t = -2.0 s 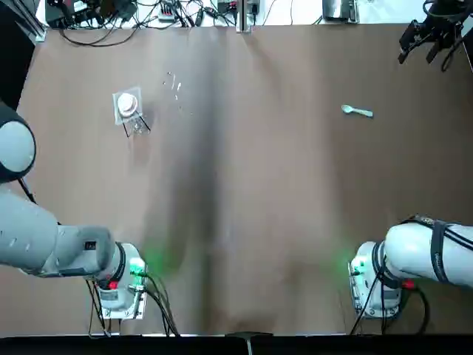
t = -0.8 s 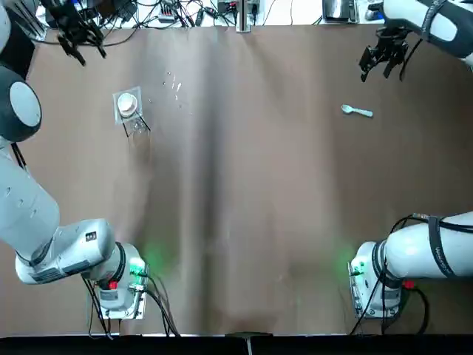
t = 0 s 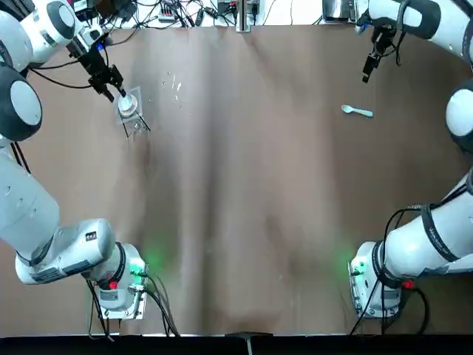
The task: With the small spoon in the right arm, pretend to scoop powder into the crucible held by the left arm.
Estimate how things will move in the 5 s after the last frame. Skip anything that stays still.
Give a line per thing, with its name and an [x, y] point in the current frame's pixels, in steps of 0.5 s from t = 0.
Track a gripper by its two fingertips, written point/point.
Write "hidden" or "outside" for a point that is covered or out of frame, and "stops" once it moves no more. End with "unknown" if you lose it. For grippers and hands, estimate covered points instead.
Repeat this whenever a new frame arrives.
small white crucible: [127, 102] [127, 102] [127, 102] [127, 102] [128, 102] [134, 94] [150, 79] [178, 68] [194, 66] [194, 63] [193, 59]
small pale blue spoon: [357, 111] [357, 111] [357, 111] [357, 111] [357, 111] [357, 111] [357, 111] [357, 110] [356, 109] [345, 106] [315, 110]
left gripper: [112, 101]/[125, 96] [116, 105]/[126, 101] [118, 107]/[126, 103] [120, 107]/[126, 104] [122, 105]/[125, 103] [128, 97]/[131, 95] [145, 84]/[148, 82] [173, 75]/[176, 72] [188, 74]/[191, 71] [188, 72]/[191, 69] [187, 67]/[190, 64]
right gripper: [364, 82]/[367, 78] [374, 91]/[378, 87] [375, 97]/[379, 92] [374, 108]/[375, 99] [372, 118]/[370, 105] [370, 119]/[370, 109] [368, 119]/[369, 111] [367, 115]/[367, 109] [366, 114]/[367, 109] [357, 112]/[359, 107] [325, 118]/[327, 113]

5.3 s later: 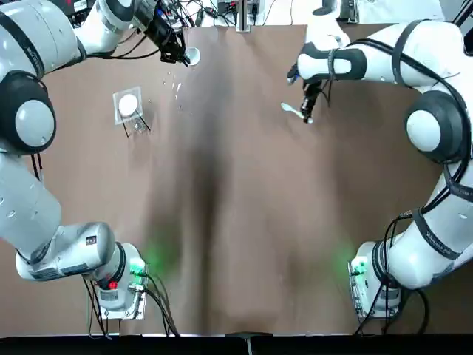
small white crucible: [191, 56] [192, 56] [193, 56] [193, 56] [193, 56] [193, 55] [193, 54] [196, 54] [204, 56] [212, 57] [215, 59]
small pale blue spoon: [296, 112] [271, 128] [248, 141] [246, 139] [248, 136] [252, 127] [253, 107] [261, 84] [262, 84] [248, 91] [233, 88]
left gripper: [186, 65]/[189, 62] [187, 65]/[190, 62] [188, 65]/[191, 62] [188, 65]/[191, 62] [188, 65]/[191, 62] [188, 64]/[191, 61] [188, 63]/[191, 60] [191, 64]/[194, 61] [199, 65]/[202, 62] [207, 66]/[210, 63] [210, 69]/[213, 65]
right gripper: [305, 122]/[307, 118] [277, 138]/[281, 135] [253, 152]/[258, 149] [251, 149]/[256, 146] [252, 146]/[257, 143] [256, 138]/[261, 135] [257, 119]/[262, 116] [266, 99]/[271, 96] [269, 99]/[274, 95] [255, 107]/[261, 103] [240, 105]/[246, 101]

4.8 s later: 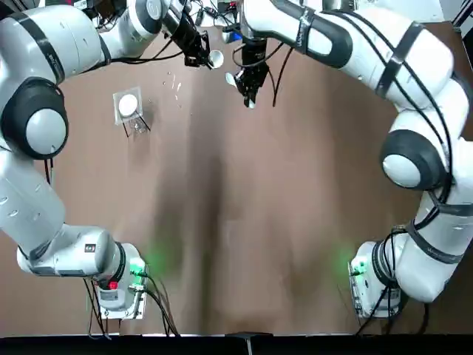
small white crucible: [215, 59] [216, 60] [216, 60] [216, 60] [216, 60] [216, 60] [215, 59] [208, 54] [181, 52] [150, 61] [128, 78]
small pale blue spoon: [239, 89] [225, 86] [223, 81] [221, 79] [221, 76] [218, 74] [218, 70] [238, 50] [285, 48] [326, 69] [351, 92]
left gripper: [210, 69]/[213, 65] [211, 70]/[214, 66] [211, 70]/[214, 66] [211, 70]/[214, 66] [211, 70]/[214, 66] [210, 69]/[213, 66] [210, 69]/[213, 65] [203, 64]/[206, 60] [176, 61]/[179, 57] [145, 69]/[148, 65] [124, 85]/[127, 82]
right gripper: [247, 106]/[253, 101] [231, 104]/[237, 101] [226, 98]/[233, 95] [223, 97]/[229, 95] [219, 93]/[226, 94] [216, 91]/[223, 92] [216, 86]/[222, 89] [239, 63]/[246, 65] [289, 60]/[295, 59] [334, 79]/[338, 76] [362, 99]/[364, 95]

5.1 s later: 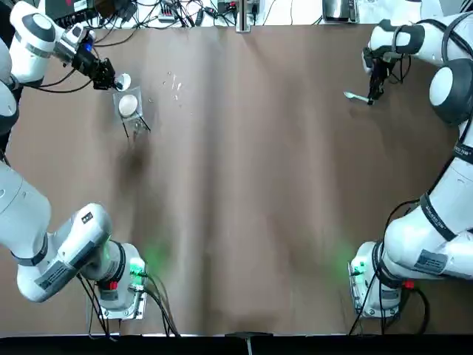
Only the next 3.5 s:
small white crucible: [123, 82] [127, 89] [129, 92] [128, 95] stops
left gripper: [118, 89]/[121, 87] [123, 96]/[126, 92] [124, 99]/[127, 96] [122, 101]/[126, 97] [119, 92]/[127, 88] [116, 69]/[130, 66] [113, 45]/[132, 44] [111, 32]/[134, 33]
right gripper: [369, 104]/[371, 100] [367, 109]/[369, 104] [367, 112]/[368, 106] [367, 103]/[369, 97] [368, 82]/[374, 76] [369, 60]/[383, 54] [369, 37]/[392, 32] [370, 25]/[397, 21]

